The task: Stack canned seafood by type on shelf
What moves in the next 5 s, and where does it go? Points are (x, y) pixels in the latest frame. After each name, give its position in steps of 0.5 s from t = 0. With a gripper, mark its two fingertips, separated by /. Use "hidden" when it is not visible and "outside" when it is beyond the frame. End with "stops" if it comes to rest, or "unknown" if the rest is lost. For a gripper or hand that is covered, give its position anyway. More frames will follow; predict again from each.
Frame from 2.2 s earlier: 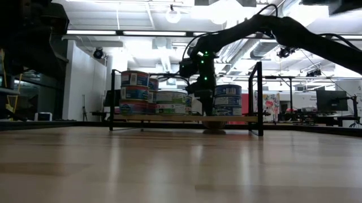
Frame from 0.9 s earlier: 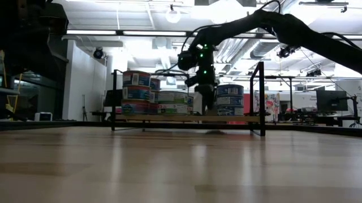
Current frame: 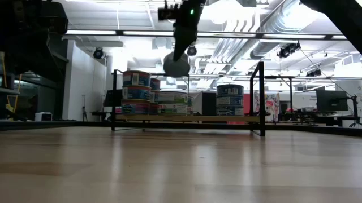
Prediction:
green and white seafood can: (176, 64) (176, 81) (179, 84) (181, 87) (181, 90) stops
robot's left gripper: (57, 70)/(57, 70) (57, 70)/(57, 70) (57, 70)/(57, 70) (57, 70)/(57, 70) (57, 70)/(57, 70) (57, 71)/(57, 71) (57, 71)/(57, 71) (55, 73)/(55, 73) (55, 73)/(55, 73) (55, 73)/(55, 73) (72, 55)/(72, 55)
robot's right gripper: (177, 56)/(177, 55) (175, 78)/(175, 75) (177, 85)/(177, 82) (178, 86)/(179, 82) (179, 90)/(180, 86) (178, 90)/(180, 83) (173, 87)/(175, 79) (193, 72)/(198, 68) (201, 91)/(207, 88) (196, 92)/(203, 90) (204, 73)/(210, 73)

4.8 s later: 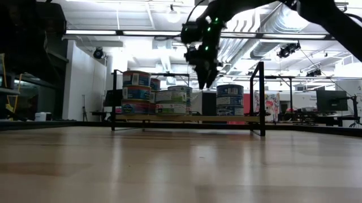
wooden shelf with black frame: (188, 109) (188, 109) (188, 109) (188, 109) (189, 109) (194, 109) stops
stacked green and white cans: (171, 103) (171, 103) (171, 103) (171, 103) (172, 103) (179, 102) stops
robot's left gripper: (54, 73)/(54, 73) (101, 48)/(101, 48) (110, 64)/(110, 64) (112, 71)/(112, 71) (119, 74)/(119, 74) (120, 74)/(120, 74) (120, 74)/(120, 74) (120, 74)/(120, 74) (120, 75)/(120, 75) (119, 76)/(119, 76) (118, 78)/(118, 78)
robot's right gripper: (200, 91)/(207, 89) (208, 38)/(214, 43) outside/(237, 3) outside outside outside (299, 52)/(313, 64) (276, 70)/(289, 85) (266, 73)/(278, 87) (253, 76)/(265, 89) (242, 80)/(253, 93)

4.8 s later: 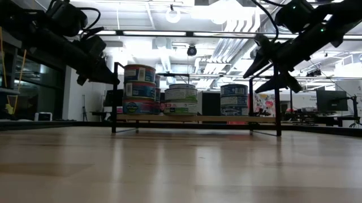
green and white seafood can: (182, 90) (180, 90) (177, 90) (173, 90) stops
wooden shelf with black frame: (195, 109) (193, 109) (189, 109) (184, 109) stops
stacked red and blue cans: (141, 90) (140, 90) (137, 90) (132, 91) stops
stacked green and white cans: (181, 102) (179, 102) (175, 102) (170, 102) stops
stacked dark blue cans: (234, 100) (232, 100) (229, 100) (224, 100) stops
robot's left gripper: (118, 77)/(118, 77) (116, 79)/(116, 79) (117, 74)/(117, 74) (117, 67)/(117, 67) (119, 17)/(119, 17) outside (101, 23)/(101, 23) (98, 46)/(98, 46) (97, 53)/(97, 53) stops
robot's right gripper: (244, 80)/(255, 93) (241, 77)/(251, 90) (236, 79)/(247, 90) (233, 75)/(244, 85) (254, 41)/(264, 52) (258, 12)/(262, 30) (249, 22)/(254, 39) outside/(251, 12) outside outside/(285, 4) (315, 59)/(294, 80)

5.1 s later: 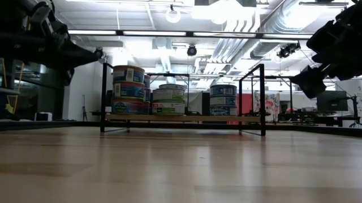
robot's left gripper: (96, 52)/(96, 52) (94, 40)/(94, 40) (94, 42)/(94, 42) (90, 38)/(90, 38) stops
robot's right gripper: (312, 61)/(292, 81) (311, 14)/(289, 38) (314, 18)/(291, 42) (312, 28)/(291, 51) stops

